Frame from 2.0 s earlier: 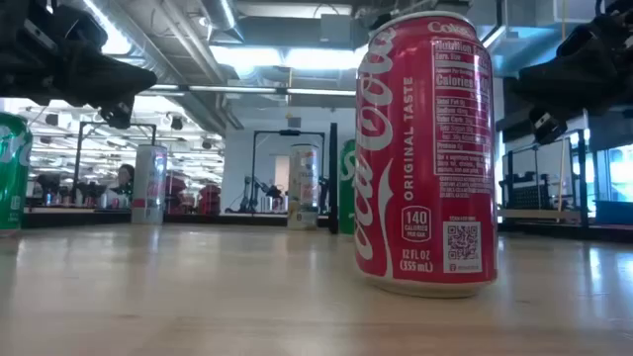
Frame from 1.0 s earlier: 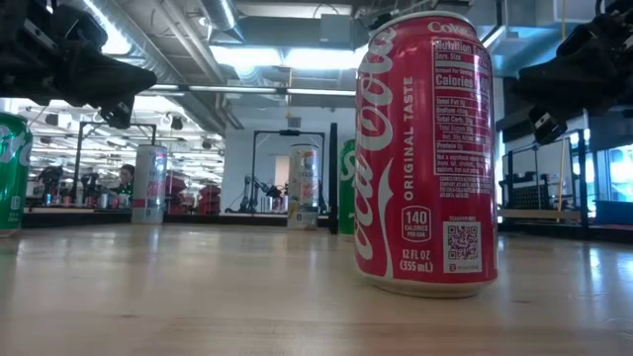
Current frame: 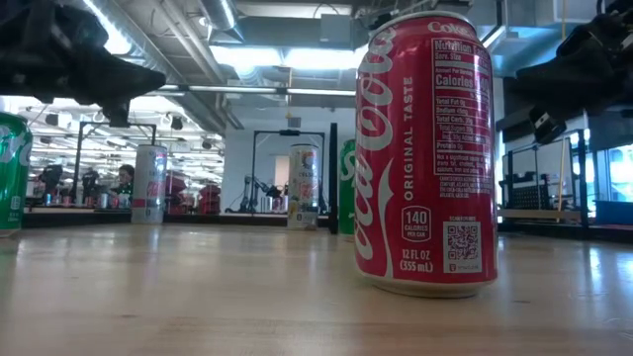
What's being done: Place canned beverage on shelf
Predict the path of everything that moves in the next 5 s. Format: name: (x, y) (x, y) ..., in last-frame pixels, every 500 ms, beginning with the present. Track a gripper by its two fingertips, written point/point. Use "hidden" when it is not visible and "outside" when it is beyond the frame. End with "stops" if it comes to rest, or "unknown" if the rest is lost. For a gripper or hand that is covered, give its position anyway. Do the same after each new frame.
white Celsius can: (303, 187) (303, 187) (303, 187) (303, 187) (303, 187) (303, 187) (303, 187) (303, 187) (304, 187) (307, 179) (321, 137)
robot's left gripper: (165, 77)/(165, 77) (159, 32)/(159, 32) (164, 31)/(164, 30) (210, 29)/(211, 28) (250, 56)/(256, 50) (280, 91)/(295, 74) (304, 123)/(316, 112) (307, 148)/(316, 141) (300, 158)/(309, 152) (305, 156)/(314, 151) (302, 142)/(309, 138)
robot's right gripper: (516, 77)/(509, 86) (493, 79)/(492, 87) (501, 56)/(500, 66) (503, 78)/(505, 85) (503, 78)/(505, 85) (503, 78)/(505, 85) (501, 81)/(503, 89) stops

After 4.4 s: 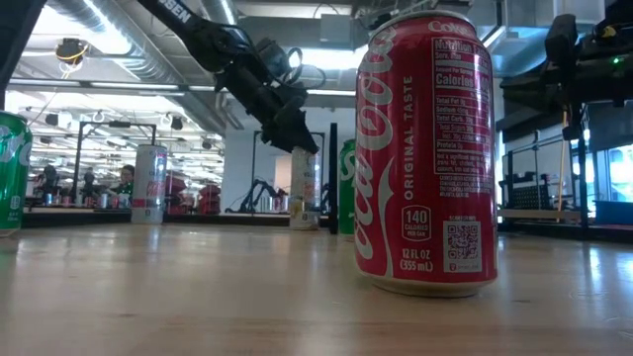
white Celsius can: (305, 187) (318, 145) (332, 104) (351, 70) hidden hidden hidden (360, 166) stops
robot's left gripper: (306, 155)/(315, 150) (305, 152)/(311, 148) (306, 69)/(311, 62) (345, 38)/(349, 26) (367, 82)/(371, 70) (371, 117)/(374, 108) (366, 128)/(368, 122) (361, 131)/(365, 123) (359, 98)/(364, 88) (340, 62)/(342, 44) (285, 47)/(283, 27)
robot's right gripper: (501, 83)/(503, 90) (501, 85)/(503, 92) (501, 84)/(503, 92) (501, 85)/(503, 93) (500, 89)/(502, 96) (499, 90)/(501, 97) (499, 91)/(501, 98) (499, 91)/(501, 98) (497, 84)/(498, 91) (489, 23)/(489, 30) (506, 11)/(506, 19)

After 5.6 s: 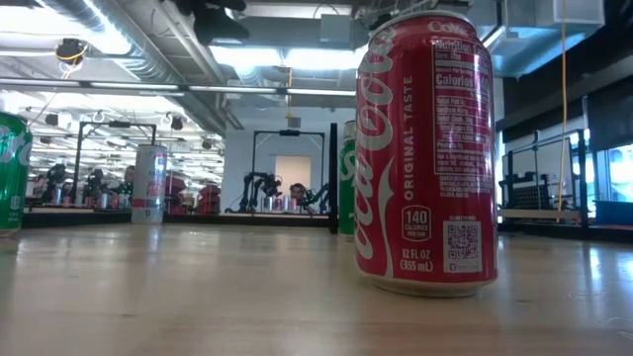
white Celsius can: hidden hidden hidden hidden hidden hidden hidden (612, 172) (599, 172) (579, 173) (583, 173)
robot's left gripper: (249, 35)/(245, 10) (253, 26)/outside (255, 23)/outside (256, 26)/(253, 0) (255, 25)/outside (255, 25)/outside (255, 25)/outside (255, 28)/(254, 3) stops
robot's right gripper: (623, 13)/(629, 20) outside outside outside outside outside outside (631, 110)/outside (579, 127)/(626, 135) (554, 129)/(603, 142) (572, 98)/(618, 107)

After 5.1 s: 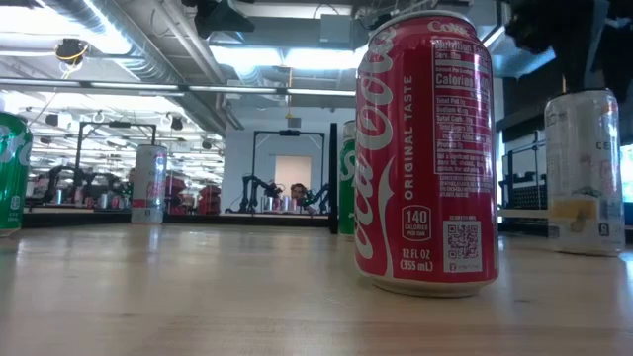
white Celsius can: (585, 173) (585, 173) (584, 173) (580, 174) hidden hidden hidden (360, 160) stops
robot's left gripper: (255, 28)/(255, 2) (255, 28)/(255, 2) (255, 28)/(255, 2) (255, 28)/(255, 2) (250, 12)/outside (239, 5)/outside stops
robot's right gripper: (576, 85)/(619, 97) (571, 51)/(601, 73) (564, 86)/(595, 105) (564, 112)/(586, 128) (520, 82)/(537, 97) (400, 71)/(419, 78) (353, 112)/(373, 116) (352, 122)/(371, 126) (343, 121)/(370, 127) (342, 116)/(375, 122) (344, 70)/(373, 80)

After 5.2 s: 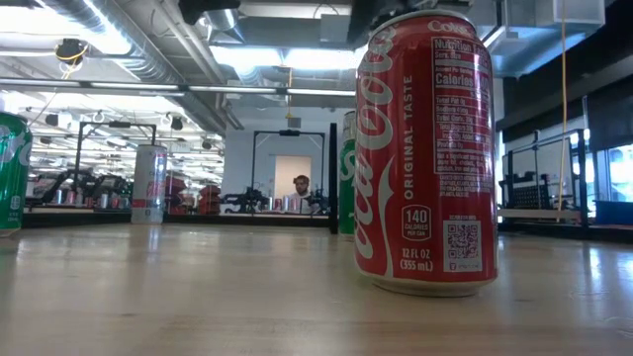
robot's left gripper: (240, 4)/outside (255, 31)/(253, 1) (259, 42)/(257, 13) (258, 42)/(257, 12) (257, 42)/(255, 12) (255, 39)/(252, 9) (227, 11)/outside (219, 13)/outside stops
robot's right gripper: (351, 38)/(377, 55) (365, 44)/(382, 78) (362, 90)/(382, 118) (348, 116)/(368, 132) (342, 157)/(362, 166) (355, 163)/(370, 168) (389, 100)/(403, 109) (395, 122)/(416, 129) (386, 152)/(407, 155) (383, 155)/(407, 158) (386, 122)/(412, 131)

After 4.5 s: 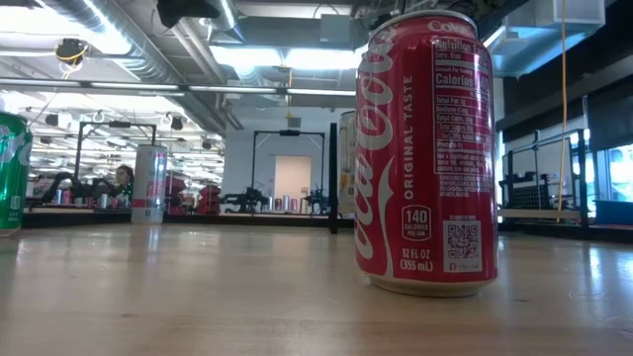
robot's left gripper: (220, 15)/outside (220, 15)/outside (229, 18)/outside (243, 60)/(256, 42) (211, 69)/(229, 56) (177, 94)/(205, 89) (164, 111)/(195, 110) (145, 135)/(178, 139) (166, 127)/(197, 125) (236, 85)/(256, 57) (263, 20)/outside
robot's right gripper: (383, 155)/(407, 158) (386, 122)/(412, 131) (408, 67)/(426, 89) (433, 44)/(439, 66) (449, 50)/(446, 70) (457, 54)/(452, 74) (452, 52)/(448, 71) (452, 53)/(448, 71) (455, 55)/(450, 73) (439, 55)/(443, 72) outside

